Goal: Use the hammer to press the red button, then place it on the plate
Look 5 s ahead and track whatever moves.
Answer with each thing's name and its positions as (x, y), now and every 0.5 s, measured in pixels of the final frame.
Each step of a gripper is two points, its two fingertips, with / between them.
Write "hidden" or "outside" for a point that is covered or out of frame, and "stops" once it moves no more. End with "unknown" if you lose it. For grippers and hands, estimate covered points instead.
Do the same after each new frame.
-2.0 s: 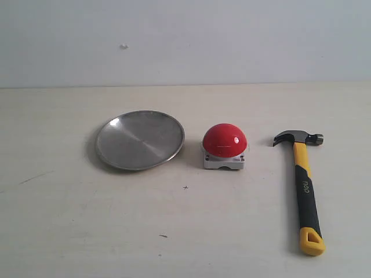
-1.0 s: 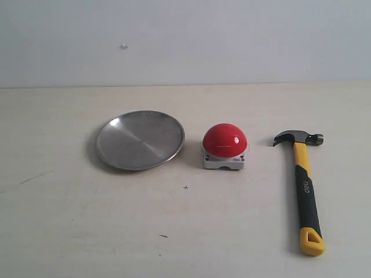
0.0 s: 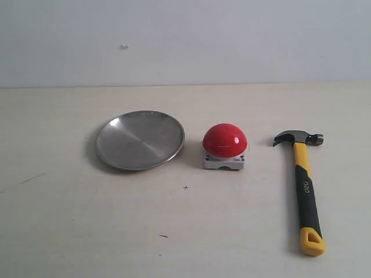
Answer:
yellow and black hammer: (305, 189) (305, 189) (305, 189) (305, 189) (306, 190) (307, 190) (309, 182) (311, 156) (339, 127) (368, 117) (362, 93)
robot's right gripper: outside (318, 143)/(328, 144) (288, 163)/(311, 165) (284, 157)/(306, 160) (286, 160)/(308, 162) (288, 161)/(309, 163) (289, 160)/(305, 162) (293, 123)/(309, 125) (329, 51)/(348, 53) outside (360, 2)/outside

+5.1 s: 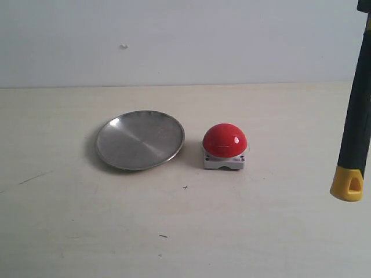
yellow and black hammer: (361, 88) (361, 89) (362, 92) (362, 93) (361, 93) (360, 93) (358, 92) (356, 92) (323, 93) (273, 95) (223, 98)
robot's left gripper: outside (45, 48)/(46, 47) (213, 118)/(239, 126) (313, 98)/(366, 113) (324, 95)/outside (357, 104)/outside (362, 118)/outside (360, 116)/outside (324, 85)/(346, 88) (256, 58)/(277, 61) (185, 107)/(203, 114)
robot's right gripper: outside (356, 4)/outside (355, 7)/outside (355, 7)/outside (354, 11)/outside (354, 10)/outside (355, 8)/outside (355, 10)/outside (362, 3)/outside outside outside

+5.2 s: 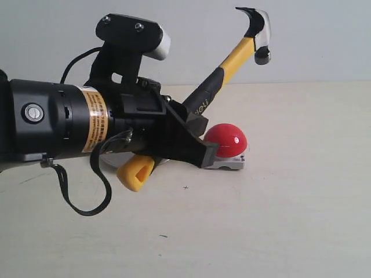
yellow and black hammer: (203, 98) (193, 112) (182, 126) (179, 135) (180, 94) (181, 98) (177, 125) (146, 60) (119, 72) (119, 93) (127, 119)
robot's left gripper: (189, 118)/(207, 126) (195, 132)/(211, 141) (184, 147)/(199, 157) (169, 154)/(183, 161) (168, 104)/(184, 111) (176, 151)/(190, 158) (171, 141)/(186, 147) (144, 81)/(162, 82) (111, 83)/(122, 75) (129, 117)/(134, 109) (136, 137)/(140, 127)

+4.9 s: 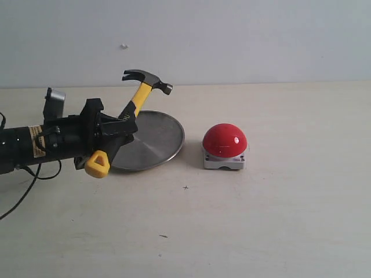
yellow and black hammer: (126, 117) (130, 126) (130, 128) (130, 128) (135, 131) (142, 138) stops
robot's left gripper: (135, 135)/(139, 125) (136, 144)/(140, 134) (141, 144)/(146, 135) (132, 145)/(139, 138) (136, 149)/(144, 141) (117, 146)/(133, 135) (106, 108)/(106, 108) outside outside outside outside

